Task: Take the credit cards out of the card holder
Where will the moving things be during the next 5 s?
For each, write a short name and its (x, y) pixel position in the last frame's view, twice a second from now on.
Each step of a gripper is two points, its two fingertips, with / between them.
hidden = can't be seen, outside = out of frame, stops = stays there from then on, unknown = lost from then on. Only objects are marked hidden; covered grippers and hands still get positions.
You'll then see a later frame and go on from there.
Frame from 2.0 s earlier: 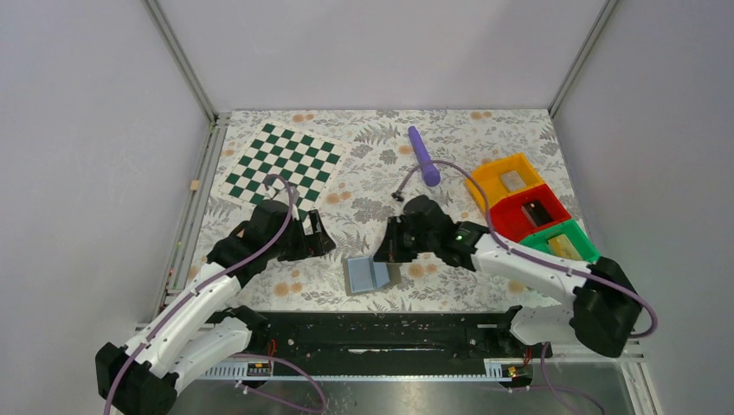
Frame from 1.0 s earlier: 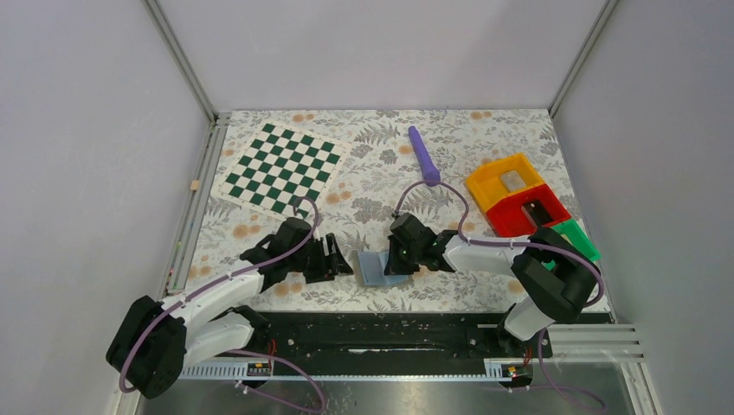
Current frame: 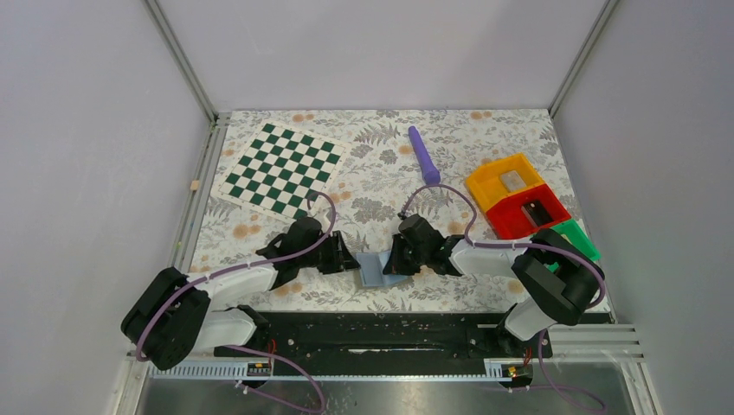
robot's right gripper: (385, 271)/(385, 271) (382, 270)/(388, 270) (372, 266)/(385, 267) (364, 273)/(378, 273) (383, 269)/(392, 269) (395, 259)/(405, 258) (368, 264)/(374, 264) (372, 270)/(377, 270) (375, 273)/(380, 274) (374, 275)/(380, 276) (375, 277)/(375, 277)

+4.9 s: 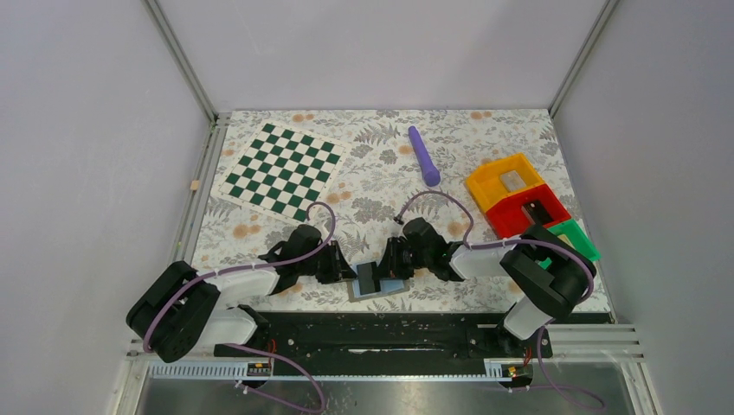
black credit card: (368, 277) (376, 275) (384, 272) (389, 264) (374, 263) (375, 266) (369, 265) (364, 264) (360, 263) (360, 267) (366, 259)
robot's left gripper: (354, 277)/(357, 276) (354, 276)/(357, 276) (355, 276)/(359, 275) (348, 275)/(360, 272) (356, 262)/(369, 261) (369, 257)/(369, 257) (363, 256)/(364, 256) (358, 257)/(359, 256) (355, 256)/(355, 256) (347, 260)/(356, 252) (333, 237)/(344, 239)
robot's right gripper: (373, 276)/(376, 276) (378, 273)/(378, 273) (387, 269)/(387, 269) (394, 262)/(394, 262) (381, 260)/(381, 260) (380, 264)/(381, 265) (386, 255)/(392, 249) (368, 291)/(373, 269) (361, 280)/(363, 267) (362, 269)/(362, 269) (383, 240)/(383, 240)

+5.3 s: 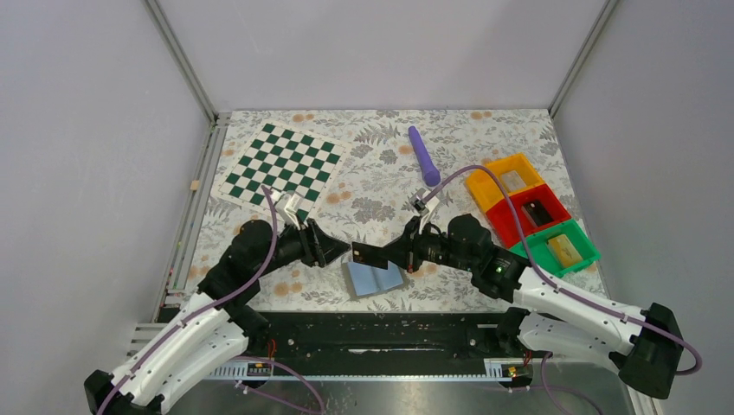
black credit card: (369, 255) (368, 258) (371, 257) (371, 256) (376, 250) (418, 210) (498, 195) (535, 208) stops
robot's left gripper: (338, 241)/(350, 244) (355, 245)/(357, 246) (360, 246)/(360, 246) (358, 247)/(358, 247) (356, 244)/(357, 245) (337, 235)/(355, 239) (306, 235)/(335, 241) stops
robot's right gripper: (378, 251)/(378, 251) (375, 253)/(375, 253) (379, 251)/(380, 249) (382, 249)/(382, 248) (382, 251)/(382, 251) (433, 201)/(433, 201) (513, 189)/(513, 189) (548, 207)/(548, 207) (544, 206)/(544, 206) (545, 203)/(545, 203) (546, 200)/(546, 200)

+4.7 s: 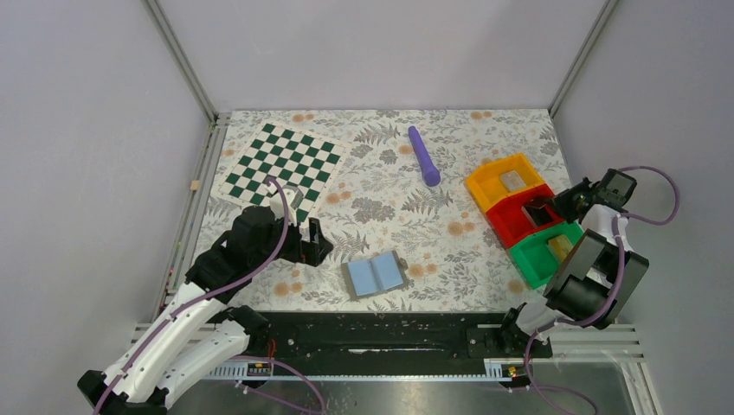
robot's left gripper: (302, 236)/(332, 244) (302, 236)/(332, 244) (302, 236)/(332, 244) (301, 235)/(331, 244) (301, 235)/(331, 244) (301, 235)/(331, 244) (301, 235)/(331, 244) (302, 235)/(331, 244) (301, 235)/(331, 244) (302, 237)/(331, 244) (289, 225)/(317, 230)
robot's right gripper: (546, 200)/(546, 200) (546, 201)/(546, 201) (544, 203)/(545, 204) (546, 205)/(546, 205) (548, 205)/(548, 205) (549, 207)/(549, 208) (554, 210)/(556, 214) (561, 210)/(562, 211) (532, 197)/(532, 197) (473, 203)/(501, 214) (464, 237)/(488, 237)

